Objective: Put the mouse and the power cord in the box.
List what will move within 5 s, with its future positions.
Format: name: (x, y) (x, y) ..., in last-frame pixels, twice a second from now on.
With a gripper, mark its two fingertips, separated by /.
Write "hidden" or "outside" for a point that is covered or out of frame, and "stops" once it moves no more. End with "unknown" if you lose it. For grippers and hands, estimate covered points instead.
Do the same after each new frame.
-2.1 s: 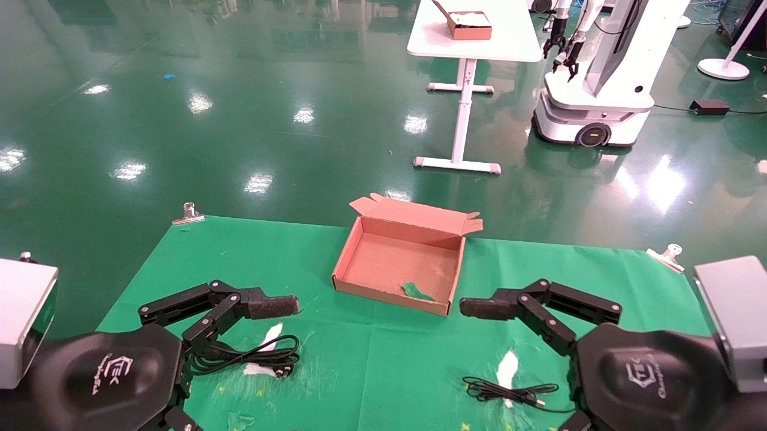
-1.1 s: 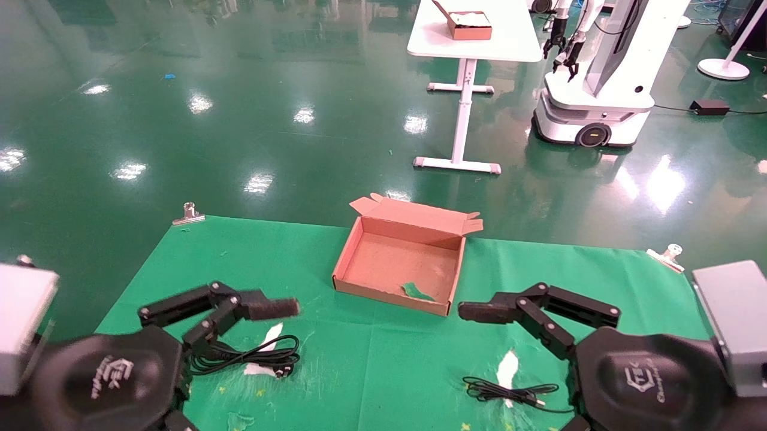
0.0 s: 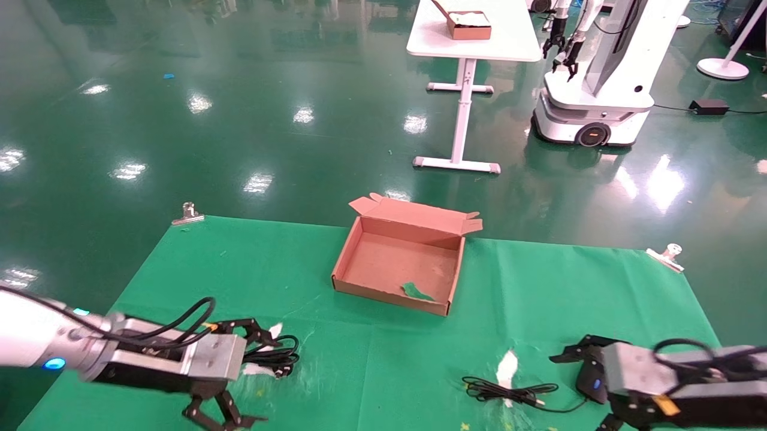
black bundled power cord: (243, 356) (243, 356) (243, 356) (243, 356) (248, 354) (250, 296) (251, 225) (266, 187) (291, 171) (315, 155) (354, 169)
black wired mouse: (593, 381) (593, 381) (593, 381) (593, 381) (593, 381) (590, 362) (585, 338) (548, 317) (489, 298) (430, 279) (408, 273)
robot's left gripper: (264, 396)/(275, 342) (240, 366)/(250, 320) (231, 365)/(242, 321) (233, 363)/(243, 323) (238, 356)/(244, 331) (241, 348)/(243, 339) (248, 281)/(247, 276) (287, 127)/(284, 123) (294, 131)/(291, 128) (299, 157)/(297, 152) (372, 183)/(371, 179)
robot's right gripper: (551, 420)/(547, 361) (541, 412)/(531, 359) (531, 411)/(521, 360) (529, 408)/(520, 363) (524, 399)/(519, 372) (521, 389)/(519, 380) (540, 317)/(540, 312) (478, 203)/(480, 198) (419, 240)/(421, 236) (415, 254)/(418, 249) (492, 202)/(499, 186)

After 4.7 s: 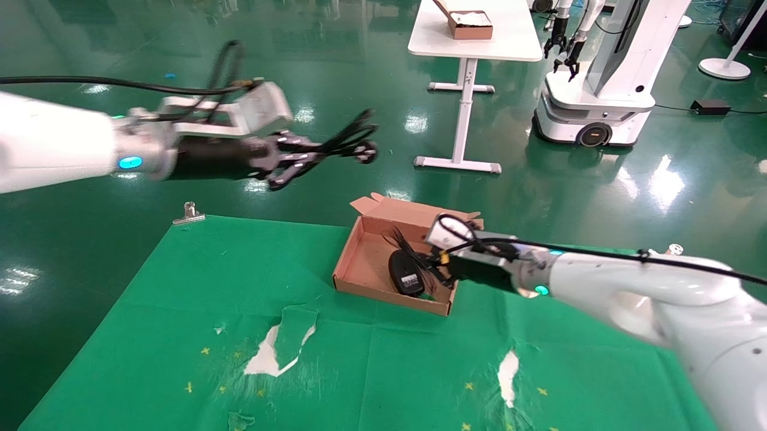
black bundled power cord: (325, 148) (373, 183) (411, 205) (402, 232) (395, 273) (395, 284) stops
robot's left gripper: (325, 161)/(323, 157) (391, 205)/(390, 201) (403, 206)/(401, 202) (403, 206)/(400, 199) (406, 234)/(395, 216) (396, 263)/(375, 228) (365, 297)/(343, 244) (313, 378)/(304, 292) outside/(286, 327) outside/(287, 323) (288, 429)/(287, 322)
robot's right gripper: (435, 239)/(439, 231) (522, 189)/(531, 165) (532, 204)/(546, 159) (534, 207)/(550, 155) (521, 209)/(540, 157) (501, 222)/(524, 168) (486, 256)/(507, 196) (472, 339)/(486, 258) outside/(471, 322) (468, 419)/(473, 313) (468, 414)/(474, 310)

